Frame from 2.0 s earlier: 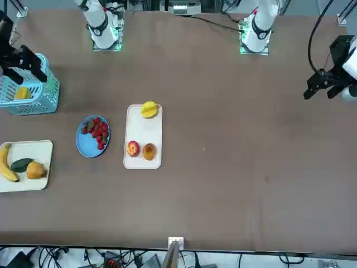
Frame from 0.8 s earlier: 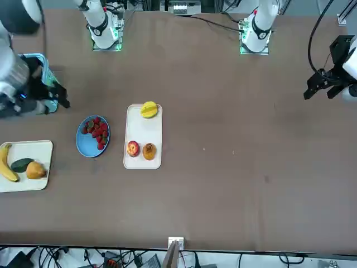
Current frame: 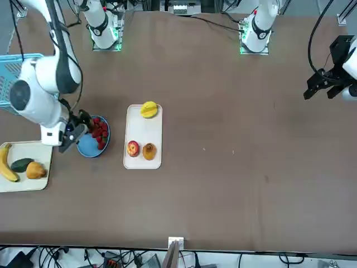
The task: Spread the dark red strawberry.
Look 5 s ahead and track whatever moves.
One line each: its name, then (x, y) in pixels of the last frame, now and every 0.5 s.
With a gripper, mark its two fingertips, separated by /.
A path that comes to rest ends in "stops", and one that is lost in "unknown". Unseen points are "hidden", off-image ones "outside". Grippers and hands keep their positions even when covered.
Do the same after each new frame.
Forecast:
dark red strawberry: (96, 133) (96, 133) hidden hidden hidden hidden hidden hidden hidden hidden (79, 142)
left gripper: (93, 123)/(83, 128) (98, 126)/(90, 131) (100, 130)/(93, 134) (100, 130)/(92, 134) (99, 129)/(91, 134) (98, 130)/(91, 134) (99, 130)/(92, 134) (99, 131)/(93, 135) (99, 131)/(93, 135) (94, 130)/(88, 133) (86, 136)/(80, 140)

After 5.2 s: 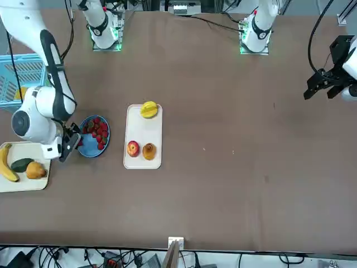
left gripper: (81, 140)/(76, 143) (86, 138)/(79, 145) (85, 131)/(76, 137) (86, 123)/(79, 128) (94, 121)/(88, 127) stops

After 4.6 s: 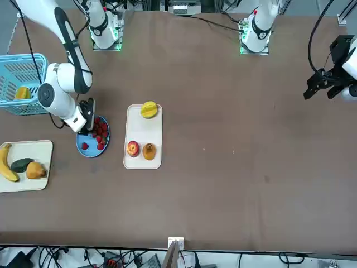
left gripper: (92, 122)/(88, 128) (92, 122)/(88, 128) (92, 122)/(88, 128) (88, 122)/(84, 128) (85, 132)/(81, 138) (89, 143)/(85, 150) (90, 145)/(85, 151) (84, 137)/(75, 143) (74, 124)/(58, 128) (66, 110)/(47, 114) (60, 99)/(38, 102)

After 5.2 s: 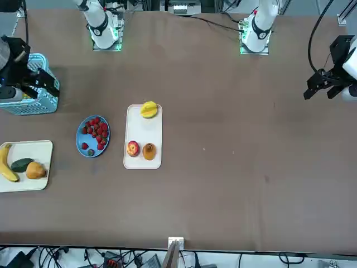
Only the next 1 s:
left gripper: (57, 95)/(35, 97) (53, 89)/(31, 91) (47, 82)/(25, 83)

